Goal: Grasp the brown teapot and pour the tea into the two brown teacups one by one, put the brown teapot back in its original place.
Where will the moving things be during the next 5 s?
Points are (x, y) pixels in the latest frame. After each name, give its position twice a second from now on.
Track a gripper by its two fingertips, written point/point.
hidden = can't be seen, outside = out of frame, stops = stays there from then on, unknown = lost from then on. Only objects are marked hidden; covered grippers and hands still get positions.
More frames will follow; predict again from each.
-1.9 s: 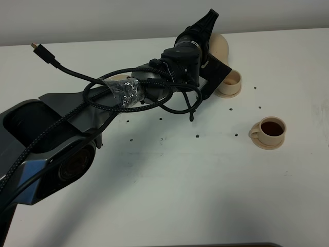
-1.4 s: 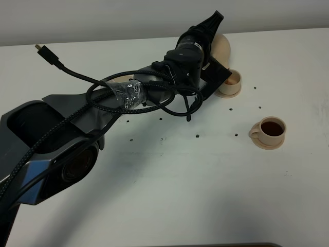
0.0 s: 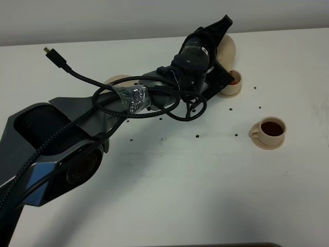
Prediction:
brown teapot: (218, 49) (218, 48) (218, 47) (219, 46) (220, 45) (220, 44) (221, 44) (222, 44) (221, 44) (220, 47) (215, 48)
black robot gripper: (202, 38)/(206, 34) (202, 35)/(206, 32) (203, 33)/(207, 31) (204, 32)/(208, 30) (205, 30)/(209, 28) (206, 29)/(210, 27) (207, 29)/(211, 27) (207, 28)/(211, 26) (207, 29)/(211, 27) (203, 36)/(207, 33) (196, 46)/(199, 43)

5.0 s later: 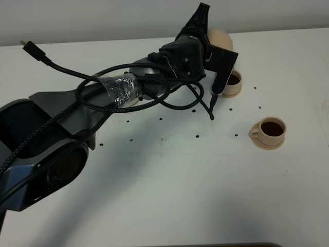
brown teapot: (215, 48) (205, 72) (200, 93) (208, 97) (171, 76) (133, 73) (122, 81) (118, 83) (118, 87) stops
black robot gripper: (195, 46)/(198, 44) (180, 77)/(184, 79) (172, 105)/(178, 109) (184, 111)/(190, 115) (151, 92)/(157, 94) (115, 89)/(122, 92) (106, 98)/(112, 100) (102, 99)/(109, 101) (103, 105)/(110, 107) (102, 104)/(110, 107) (94, 99)/(109, 104)

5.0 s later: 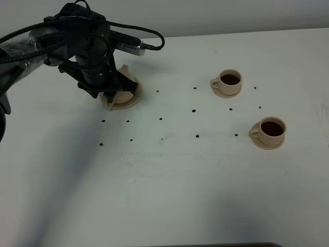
black robot gripper: (95, 98)/(110, 103) (82, 111)/(102, 116) (46, 189)/(61, 189) outside outside outside outside outside outside outside outside

